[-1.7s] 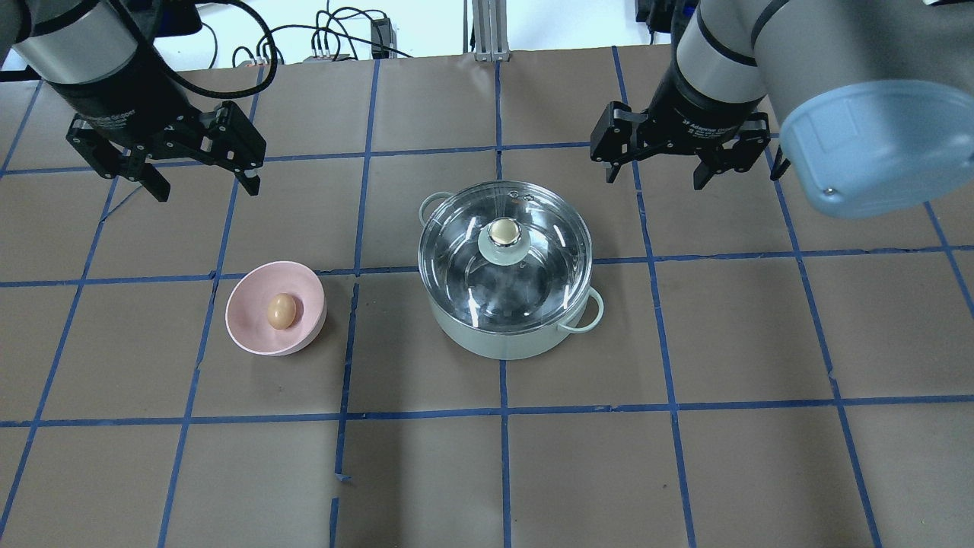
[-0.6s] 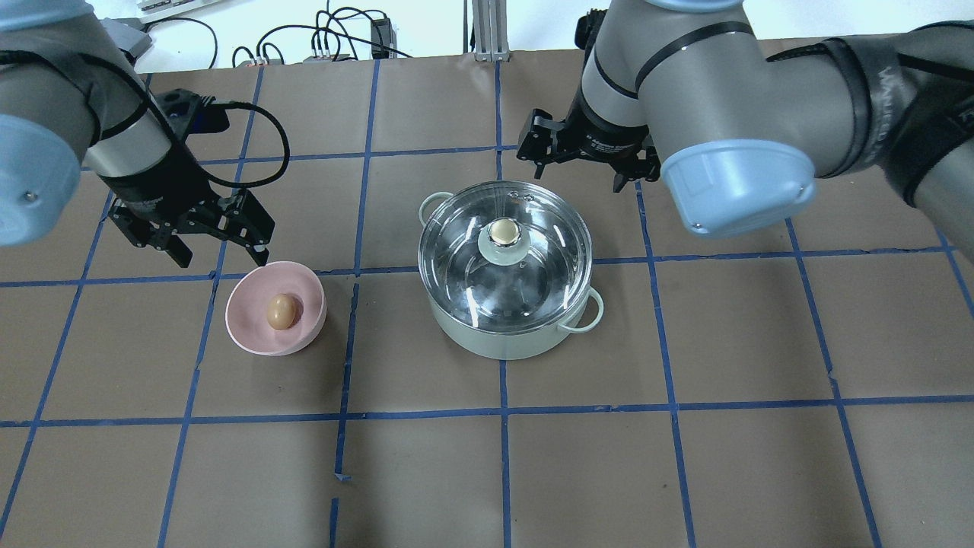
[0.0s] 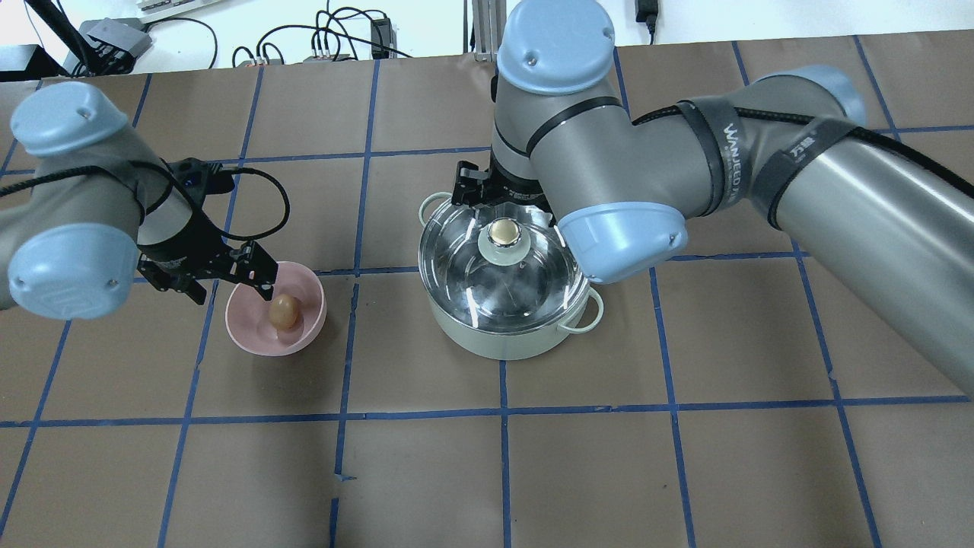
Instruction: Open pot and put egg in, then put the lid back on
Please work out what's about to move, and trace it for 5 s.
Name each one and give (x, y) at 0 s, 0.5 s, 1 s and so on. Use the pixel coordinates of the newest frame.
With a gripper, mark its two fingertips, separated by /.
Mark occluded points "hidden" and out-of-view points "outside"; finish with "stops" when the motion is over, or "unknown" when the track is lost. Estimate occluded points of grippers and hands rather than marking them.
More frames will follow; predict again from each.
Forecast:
glass pot lid: (505, 254) (505, 254) (503, 253) (503, 250) (523, 223) (613, 178) (687, 157) (699, 165) (697, 171) (702, 174) (707, 176)
brown egg: (282, 311) (283, 312) (284, 312) (284, 312) (283, 312) (283, 314) (285, 314) (285, 314) (293, 302) (328, 265) (364, 227)
robot's left gripper: (204, 299)/(266, 296) (230, 312)/(287, 310) (239, 312)/(295, 305) (250, 318)/(305, 307) (254, 317)/(308, 306) (256, 318)/(309, 308) (263, 324)/(311, 315) (272, 328)/(307, 322) (275, 321)/(302, 316) (265, 289)/(292, 284) (302, 221)/(332, 218)
robot's right gripper: (481, 220)/(549, 229) (478, 238)/(542, 244) (473, 244)/(529, 249) (482, 245)/(517, 246) (506, 213)/(543, 215) (597, 164)/(636, 168) (675, 138)/(718, 144) (679, 145)/(724, 152) (681, 151)/(725, 158) (697, 155)/(742, 158) (697, 161)/(741, 163)

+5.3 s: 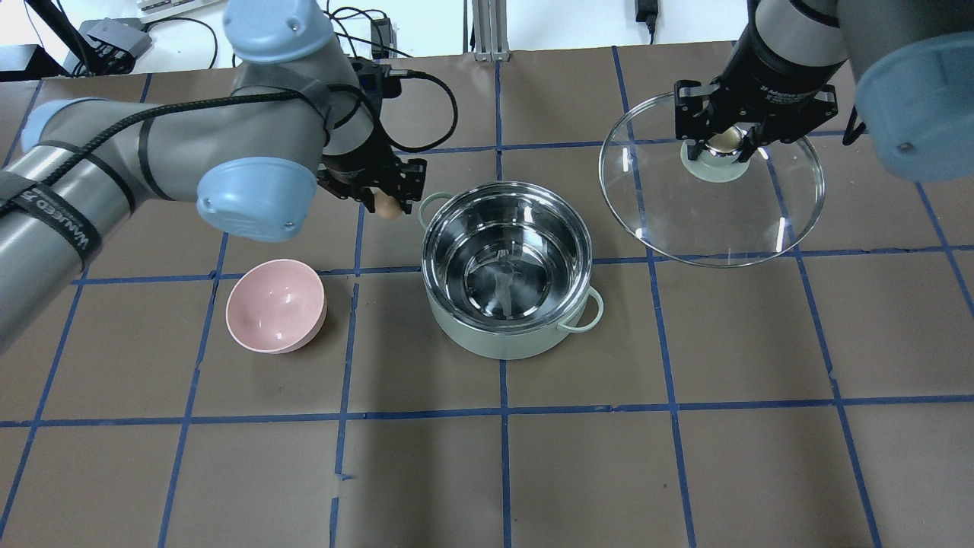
glass pot lid: (711, 178) (709, 180) (709, 181) (707, 184) (705, 187) (658, 198) (589, 213) (521, 228) (500, 238) (498, 247) (498, 254)
brown egg: (388, 202) (446, 230) (470, 242) (467, 244) (464, 251) stops
robot's left gripper: (375, 214)/(405, 215) (437, 240)/(467, 244) (460, 252)/(489, 258) (456, 253)/(486, 259) (424, 224)/(474, 232) (308, 193)/(371, 194) (201, 172)/(275, 171) (198, 166)/(276, 166) (180, 166)/(261, 165) (168, 165)/(251, 164) (166, 175)/(249, 173)
robot's right gripper: (693, 161)/(738, 164) (691, 163)/(735, 166) (691, 164)/(735, 166) (690, 168)/(735, 171) (689, 171)/(733, 174) (634, 167)/(676, 173) (528, 186)/(566, 191) (495, 212)/(531, 218) (485, 224)/(520, 230) (478, 235)/(513, 241) (482, 245)/(517, 250)

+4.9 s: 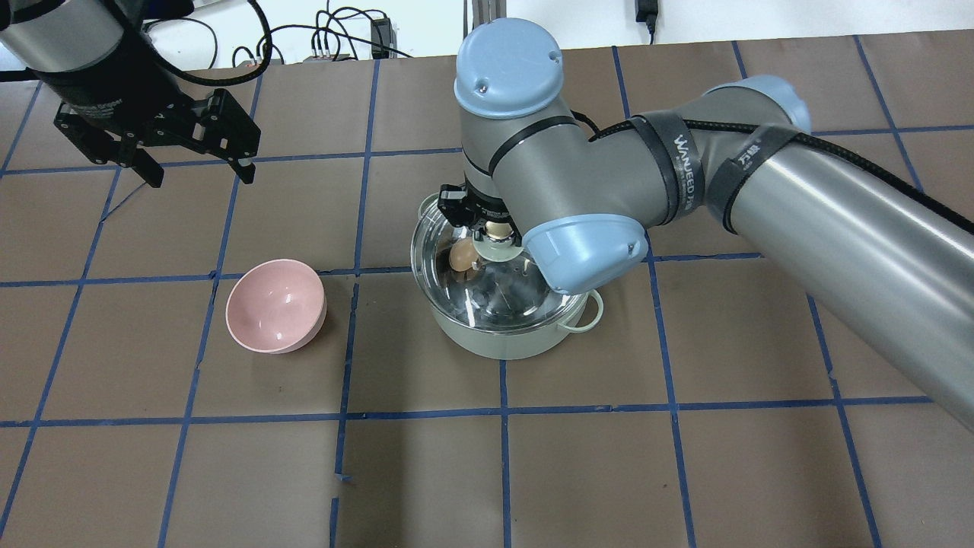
robot's right gripper: (481, 244)/(516, 249) (481, 242)/(516, 248) (480, 241)/(516, 246) (482, 239)/(517, 244) (481, 232)/(516, 237) (480, 231)/(516, 236) (479, 231)/(517, 235) (477, 230)/(519, 235) (484, 232)/(526, 236) (519, 189)/(563, 196) (642, 165)/(698, 170)

